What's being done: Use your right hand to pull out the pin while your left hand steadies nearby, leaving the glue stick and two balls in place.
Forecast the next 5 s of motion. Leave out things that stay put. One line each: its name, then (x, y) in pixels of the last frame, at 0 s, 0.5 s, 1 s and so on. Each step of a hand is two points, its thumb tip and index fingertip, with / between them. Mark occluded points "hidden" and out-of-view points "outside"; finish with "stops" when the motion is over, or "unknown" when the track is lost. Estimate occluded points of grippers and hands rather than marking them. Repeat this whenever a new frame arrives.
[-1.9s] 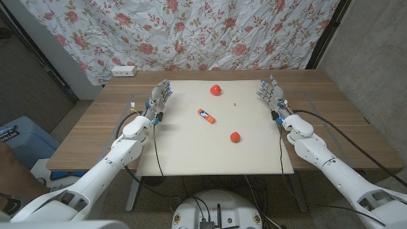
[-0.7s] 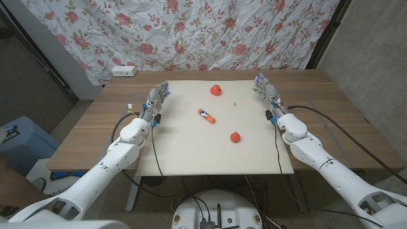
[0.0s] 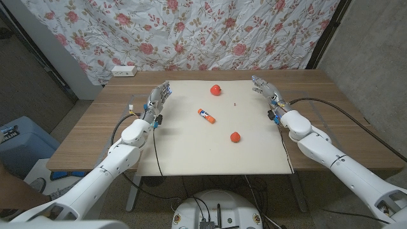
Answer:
left robot hand: (169, 84)/(168, 81) (171, 85)/(171, 81) (175, 86)/(176, 81) (182, 87)/(183, 82) (188, 90)/(188, 84) (191, 96)/(190, 89) (194, 102)/(193, 95) (196, 108)/(195, 100) (197, 114)/(196, 105) (199, 120)/(197, 111) (200, 126)/(198, 116)
right robot hand: (253, 78)/(252, 76) (249, 78)/(250, 75) stops

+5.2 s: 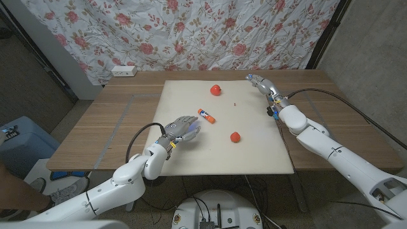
right robot hand: (246, 78)/(248, 75) (245, 78)/(248, 75) (245, 78)/(247, 76) (242, 78)/(245, 76) (239, 80)/(242, 76) (236, 82)/(240, 78) (235, 86)/(239, 79) (233, 90)/(237, 80) (231, 95)/(235, 84) (232, 98)/(235, 87) (232, 101)/(235, 91)

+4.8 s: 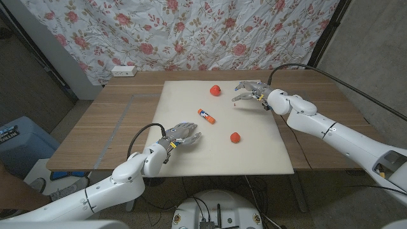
right robot hand: (232, 100)/(235, 90) (233, 102)/(235, 93) (234, 104)/(235, 96) (234, 106)/(235, 98) (233, 107)/(234, 100) stops

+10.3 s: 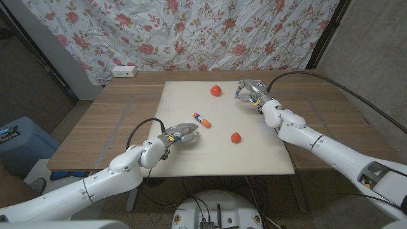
left robot hand: (199, 133)/(198, 126) (197, 133)/(197, 126) (195, 132)/(196, 126) (191, 127)/(192, 121) (188, 119)/(188, 114) (184, 112)/(183, 109) (178, 108)/(178, 105) (174, 105)/(173, 102) (171, 102)/(170, 100) (168, 101)/(168, 98) (165, 99)/(166, 97)

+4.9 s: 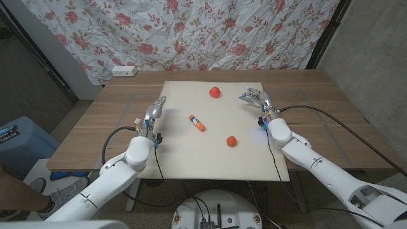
small red push pin: (240, 98) (241, 99) (242, 100) (242, 101) (241, 103) (240, 107) stops
left robot hand: (165, 99)/(166, 97) (165, 99)/(165, 97) (165, 101)/(165, 98) (165, 101)/(166, 98) (166, 101)/(167, 99) (166, 101)/(167, 98) (165, 99)/(166, 97) (162, 96)/(163, 92) (159, 93)/(160, 90) (155, 91)/(157, 88) (153, 90)/(155, 87)
right robot hand: (239, 98)/(240, 96) (240, 99)/(242, 97) (242, 100)/(243, 98) (242, 101)/(242, 99) (241, 102)/(242, 99) (240, 101)/(242, 96) (239, 99)/(243, 92) (240, 96)/(244, 87) (243, 90)/(247, 83) (249, 85)/(251, 80) (253, 82)/(254, 79)

